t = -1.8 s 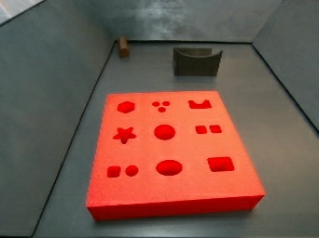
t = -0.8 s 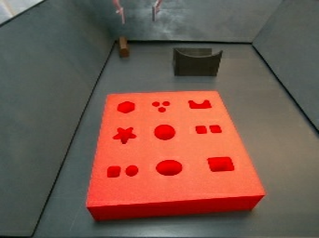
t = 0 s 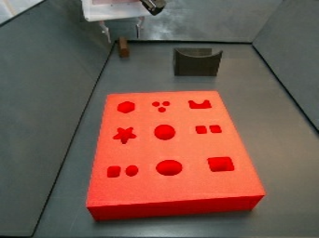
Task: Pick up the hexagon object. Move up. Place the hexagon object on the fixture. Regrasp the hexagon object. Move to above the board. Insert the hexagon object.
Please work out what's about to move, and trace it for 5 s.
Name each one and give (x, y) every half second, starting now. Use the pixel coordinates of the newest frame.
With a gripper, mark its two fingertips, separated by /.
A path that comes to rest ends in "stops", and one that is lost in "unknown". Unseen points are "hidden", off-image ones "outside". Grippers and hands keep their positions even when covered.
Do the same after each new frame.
brown hexagonal peg: (124, 47) (125, 47) (127, 46) (130, 46) (133, 45) (132, 37) (131, 25) (131, 12) (131, 0) (136, 0) (148, 3)
gripper: (138, 38)/(112, 42) (144, 44)/(120, 48) (149, 50)/(126, 54) (144, 51)/(133, 53) (142, 51)/(132, 53) (142, 44)/(132, 46) (142, 33)/(131, 35) (142, 18)/(130, 20) (141, 1)/(128, 3) (146, 1)/(132, 2) (157, 7)/(142, 7)

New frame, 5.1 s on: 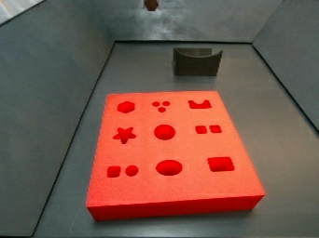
brown hexagonal peg: (151, 4) (162, 7) (174, 5) (183, 8) (188, 20) (192, 32) (194, 40) (194, 47) (195, 51) stops
gripper: (159, 8)/(145, 8) (172, 12)/(157, 12) (187, 8)/(171, 8) (199, 6)/(183, 7) (211, 6)/(195, 7) (208, 26)/(193, 26) (208, 45)/(194, 44) (208, 46)/(194, 46) (220, 35)/(188, 34) (226, 6)/(191, 4) (230, 2)/outside

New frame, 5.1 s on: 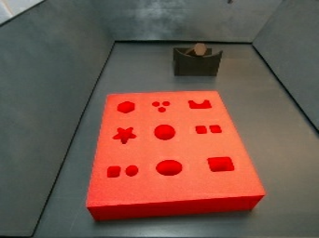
brown hexagonal peg: (195, 51) (195, 51) (195, 51) (195, 51) (195, 51) (195, 51) (195, 51) (195, 51) (195, 51) hidden (194, 40)
gripper: (230, 2)/outside (228, 3)/outside (226, 3)/outside outside outside outside (216, 14)/(184, 13) (212, 34)/(182, 34) (210, 52)/(181, 52) (210, 53)/(182, 53) (202, 44)/(189, 44)

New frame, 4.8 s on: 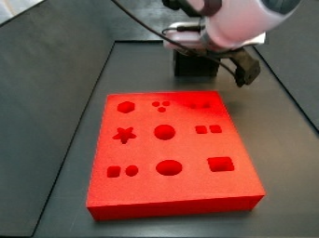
brown hexagonal peg: (195, 49) (194, 27) (191, 7) hidden hidden hidden hidden (137, 1) (127, 23) (115, 54) (117, 71)
gripper: (203, 50)/(190, 51) (202, 30)/(188, 30) (202, 2)/(187, 2) outside outside outside outside outside (143, 14)/(116, 11) (125, 56)/(101, 55) (134, 65)/(112, 65)

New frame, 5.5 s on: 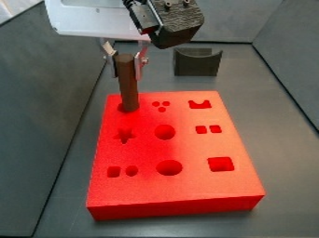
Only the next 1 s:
brown hexagonal peg: (128, 82) (121, 87) (114, 91)
gripper: (140, 78)/(120, 76) (137, 78)/(117, 77) (127, 89)/(107, 86)

